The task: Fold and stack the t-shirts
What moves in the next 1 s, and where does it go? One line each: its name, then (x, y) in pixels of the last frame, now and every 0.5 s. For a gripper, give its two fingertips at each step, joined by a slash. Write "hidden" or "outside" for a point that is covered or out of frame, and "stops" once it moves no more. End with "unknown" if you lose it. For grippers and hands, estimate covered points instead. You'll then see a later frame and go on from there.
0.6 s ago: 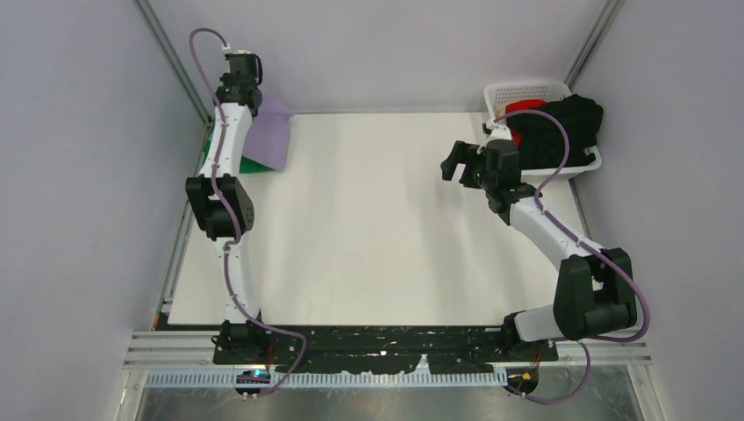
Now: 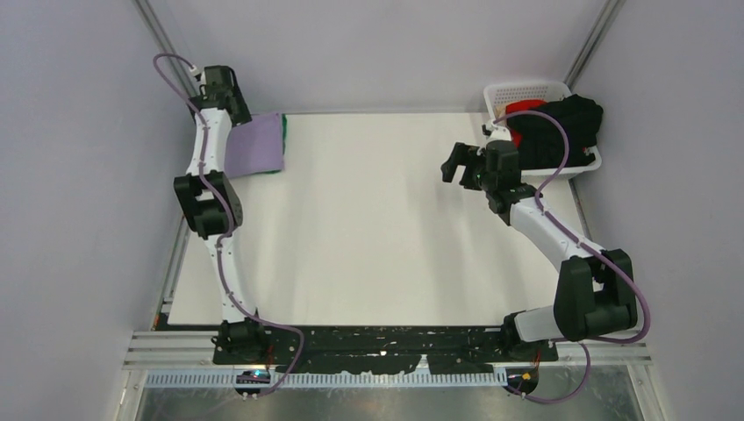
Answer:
robot's left gripper: (209, 131)/(239, 121) (256, 153)/(291, 144) (248, 213)/(283, 204)
robot's right gripper: (443, 169)/(473, 173) (461, 184)/(492, 192) (480, 203)/(512, 214)

